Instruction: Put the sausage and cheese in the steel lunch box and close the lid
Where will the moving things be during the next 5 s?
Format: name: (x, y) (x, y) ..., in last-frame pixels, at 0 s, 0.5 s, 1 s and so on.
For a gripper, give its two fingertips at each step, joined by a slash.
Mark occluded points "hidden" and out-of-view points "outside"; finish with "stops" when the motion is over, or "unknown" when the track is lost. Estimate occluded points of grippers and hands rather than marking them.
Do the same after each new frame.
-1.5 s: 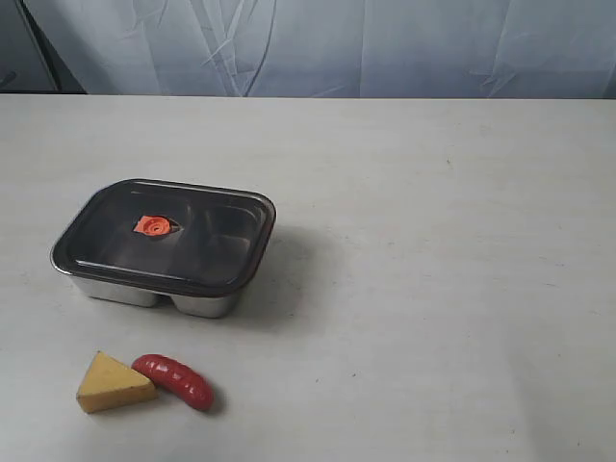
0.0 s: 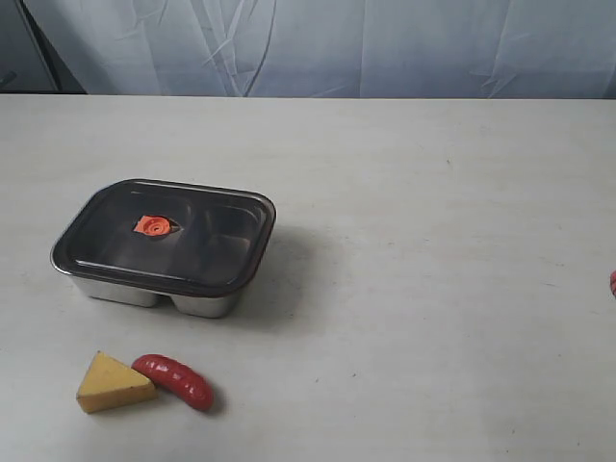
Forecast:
translucent lid with orange valve: (164, 236) (164, 236) (164, 236) (164, 236) (164, 236) (164, 236) (164, 236) (164, 236) (164, 236) (164, 236) (156, 225)
robot's right gripper: outside outside outside (436, 118)/(436, 118) (322, 207)/(338, 229) (271, 218)/(293, 238) (268, 225)/(292, 244) (261, 216)/(283, 236) (260, 197)/(283, 216) (253, 214)/(274, 236) (232, 227)/(254, 248)

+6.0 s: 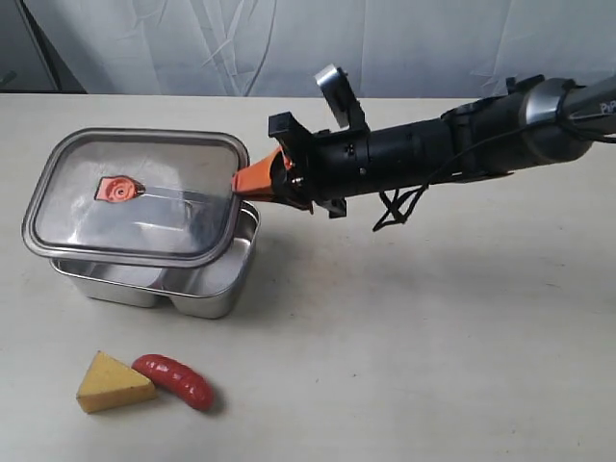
translucent lid with orange valve: (136, 196) (280, 77) (397, 88) (387, 187) (385, 221) (383, 256) (381, 291) stops
red sausage: (175, 380) (175, 380) (175, 380) (175, 380) (175, 380) (175, 380) (175, 380) (175, 380) (175, 380) (167, 391) (174, 408)
yellow cheese wedge: (113, 385) (113, 385) (113, 385) (113, 385) (113, 385) (113, 385) (113, 385) (113, 385) (113, 385) (90, 408) (90, 408)
robot's right gripper: (234, 183)/(238, 187) (351, 63)/(357, 65) (450, 59)/(453, 51) (422, 177)/(423, 169) (377, 269)/(378, 264) (357, 364)/(365, 317) (243, 409)/(261, 341) (165, 415)/(191, 358) (170, 423)/(195, 372) (189, 428)/(205, 394) (192, 430)/(209, 396)

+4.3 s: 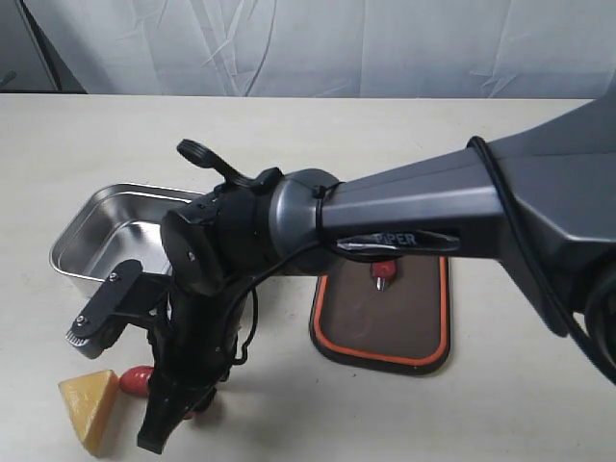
red sausage: (164, 388) (171, 396) (177, 426) (178, 441) (178, 436) (177, 412) (163, 407) (136, 361) (109, 261) (122, 238) (147, 245)
robot's right gripper: (179, 419)/(195, 384) (191, 430)/(208, 396) (188, 393)/(199, 371) (201, 394)/(201, 394) outside/(216, 435) (197, 449)/(198, 393) (191, 446)/(192, 393) (197, 440)/(200, 402) (129, 214)/(143, 184) (115, 244)/(135, 209) (86, 308)/(122, 273)

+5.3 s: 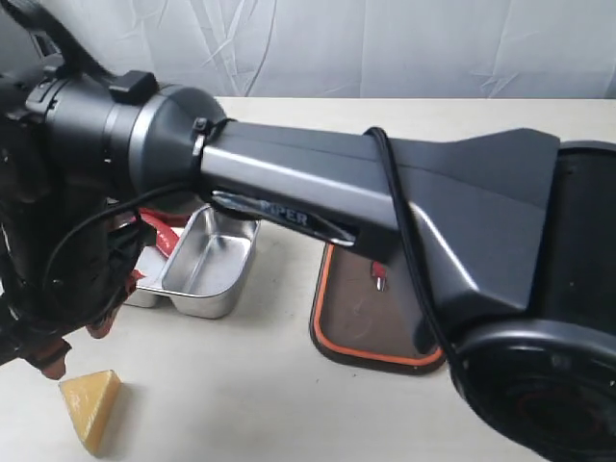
yellow cheese wedge: (90, 408) (90, 408) (90, 408) (90, 408) (90, 408) (90, 408) (107, 388) (133, 322) (216, 199) (216, 216) (218, 241)
robot's right gripper: (41, 375)/(87, 332) (48, 429)/(99, 390) (45, 406)/(98, 371) (28, 415)/(117, 359) (54, 434)/(140, 389) (45, 419)/(117, 387) (80, 424)/(126, 404) (84, 339)/(131, 314) (194, 199)/(231, 183) (196, 223)/(231, 205) (189, 230)/(242, 201)

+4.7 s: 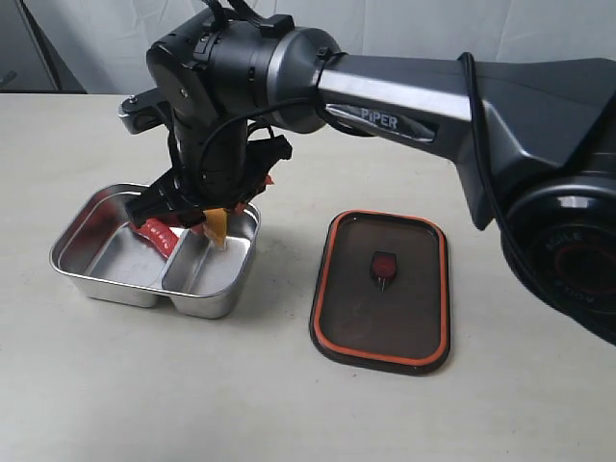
translucent lid with orange valve: (381, 291) (381, 291) (381, 291) (381, 291) (381, 291) (381, 291) (387, 293) (394, 276) (386, 237) (330, 230) (224, 245)
yellow cheese wedge: (216, 220) (220, 255) stops
robot's left gripper: outside outside outside outside outside outside outside outside outside outside (52, 284)/(61, 257)
robot's right gripper: (195, 224)/(234, 205) (204, 240)/(254, 209) (282, 161)/(333, 141) (363, 225)/(418, 212) (423, 264)/(477, 259) (421, 259)/(472, 259) (431, 278)/(460, 277) (439, 269)/(450, 269) (442, 204)/(454, 204) (381, 192)/(392, 189) (272, 172)/(284, 167)

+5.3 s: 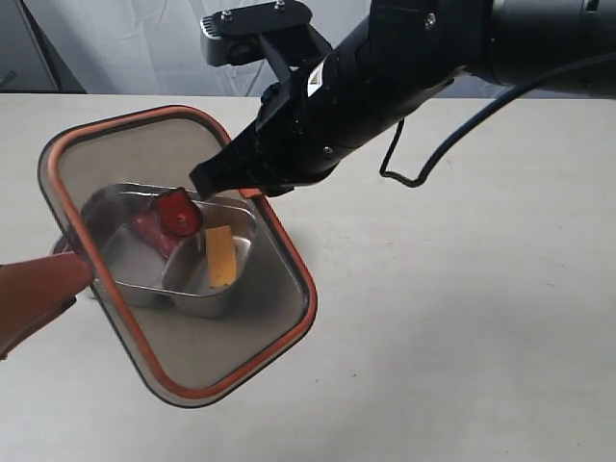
translucent lid with orange valve: (177, 254) (136, 287) (114, 248) (59, 151) (64, 96) (162, 115) (167, 162) (173, 208) (188, 219) (188, 224) (179, 239)
robot's left gripper: (73, 291)/(87, 266) (86, 291)/(95, 279) (67, 253)/(73, 247) outside/(12, 152) (17, 95)/(32, 109) (102, 104)/(108, 123) (137, 154)/(138, 171) (151, 184)/(150, 199) (157, 210)/(154, 225) (162, 229)/(160, 244) (151, 245)/(147, 282)
robot's right gripper: (241, 186)/(253, 180) (203, 208)/(216, 201) (182, 193)/(217, 176) (316, 52)/(374, 33) (410, 29)/(472, 14) (419, 37)/(482, 21) (432, 43)/(495, 25) (433, 44)/(496, 26) (433, 41)/(496, 22) stops

